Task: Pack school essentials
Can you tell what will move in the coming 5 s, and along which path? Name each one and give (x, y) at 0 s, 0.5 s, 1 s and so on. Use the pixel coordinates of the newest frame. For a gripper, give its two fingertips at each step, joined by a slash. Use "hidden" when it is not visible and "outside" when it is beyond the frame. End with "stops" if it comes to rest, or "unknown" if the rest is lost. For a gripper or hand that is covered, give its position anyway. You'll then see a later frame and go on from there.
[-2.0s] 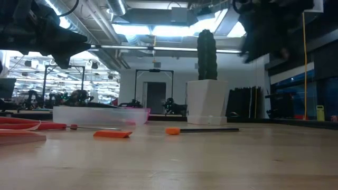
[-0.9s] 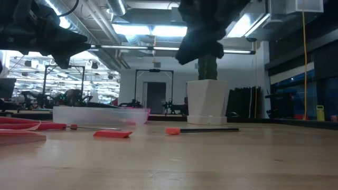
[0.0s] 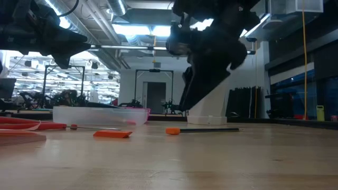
black pencil with orange cap: (202, 130) (202, 130) (202, 130) (203, 122) (175, 92) (135, 70) (124, 80) (113, 90) (99, 116) (96, 122) (96, 122)
robot's right gripper: (185, 110)/(181, 112) (185, 138)/(177, 133) (184, 141)/(179, 138) (179, 137)/(179, 137) (135, 75)/(136, 76) (110, 64)/(111, 65) (97, 72)/(98, 72) (90, 77)/(92, 78) (86, 72)/(91, 79) (85, 66)/(94, 80) (117, 58)/(124, 63)

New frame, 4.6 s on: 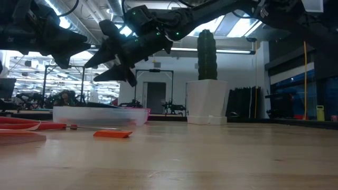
orange eraser: (112, 134) (112, 134) (112, 134) (112, 134) (112, 134) (112, 134) (112, 134) (112, 133) (112, 123) (112, 97) (112, 81)
robot's right gripper: (85, 66)/(94, 80) (119, 43)/(124, 49) (112, 24)/(117, 33) (124, 43)/(133, 58) (103, 56)/(117, 77) (102, 104)/(119, 111) (105, 138)/(123, 136) (118, 145)/(129, 141) (118, 139)/(123, 138) (106, 90)/(110, 91) (111, 75)/(115, 77)

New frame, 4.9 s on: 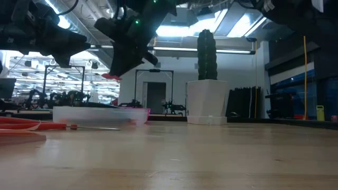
orange eraser: (111, 77) (117, 95) (122, 112) (125, 122) stops
red-handled scissors: (56, 125) (56, 125) (56, 125) (56, 125) (55, 125) (55, 125) (72, 96) (87, 79) (94, 89) (95, 104) (95, 109)
robot's right gripper: (111, 75)/(115, 77) (108, 74)/(118, 79) (84, 56)/(93, 65) (57, 108)/(69, 111) (66, 130)/(76, 128) (71, 138)/(75, 137) (87, 112)/(90, 113) (105, 87)/(107, 87) (103, 88)/(105, 88) (102, 94)/(108, 95) (88, 78)/(98, 84)

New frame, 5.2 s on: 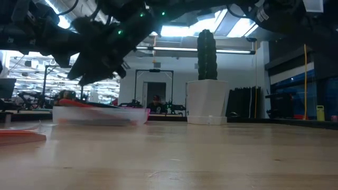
red-handled scissors: (95, 109) (95, 109) (95, 109) (96, 109) (97, 110) (98, 111) (100, 115) (100, 118) stops
robot's left gripper: (90, 46)/(87, 40) (92, 35)/(89, 30) (90, 36)/(90, 32) (82, 31)/(85, 27) (82, 31)/(85, 27) (83, 31)/(85, 28) (83, 32)/(85, 29) (84, 32)/(86, 29) (87, 28)/(88, 24) (88, 24)/(85, 18) (62, 20)/(55, 8)
robot's right gripper: (71, 78)/(82, 84) (68, 78)/(78, 82) (80, 68)/(90, 71) (70, 90)/(81, 93) (91, 100)/(100, 100) (70, 98)/(79, 99) (82, 109)/(92, 110) (76, 88)/(87, 91) (78, 52)/(87, 63) (83, 45)/(94, 61) (129, 18)/(138, 40)

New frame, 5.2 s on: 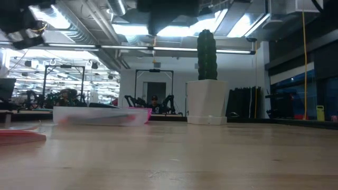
pink sticky note pad: (13, 137) (13, 137) (13, 137) (13, 137) (13, 137) (13, 137) (13, 137) (13, 137) (13, 137) (13, 137) (37, 141)
robot's left gripper: (20, 25)/(10, 10) outside outside outside outside outside outside outside outside outside outside
robot's right gripper: (144, 13)/(153, 35) outside outside (39, 43)/(69, 75) (66, 72)/(91, 93) (78, 86)/(98, 101) (75, 87)/(96, 105) (105, 113)/(124, 127) (94, 103)/(114, 121) (84, 92)/(107, 115) (85, 93)/(110, 117)

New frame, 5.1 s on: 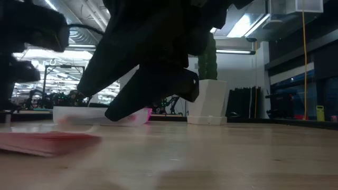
pink sticky note pad: (43, 142) (52, 143) (86, 141) (142, 137) (154, 132) (158, 130) (159, 130) (159, 130) (160, 130) (159, 130) (155, 127)
robot's left gripper: outside (62, 119)/(55, 112) (77, 151)/(71, 148) (158, 131)/(168, 127) (143, 68)/(150, 63) (113, 104)/(120, 102) (117, 113)/(124, 110) (118, 131)/(126, 129) (126, 133)/(134, 130) (132, 132)/(140, 128) (132, 132)/(140, 128)
robot's right gripper: (86, 93)/(112, 118) (145, 43)/(160, 72) outside outside outside (222, 54)/(216, 54) (182, 119)/(172, 108) (175, 141)/(165, 127) (176, 145)/(166, 133) (171, 144)/(162, 131) (165, 138)/(158, 125)

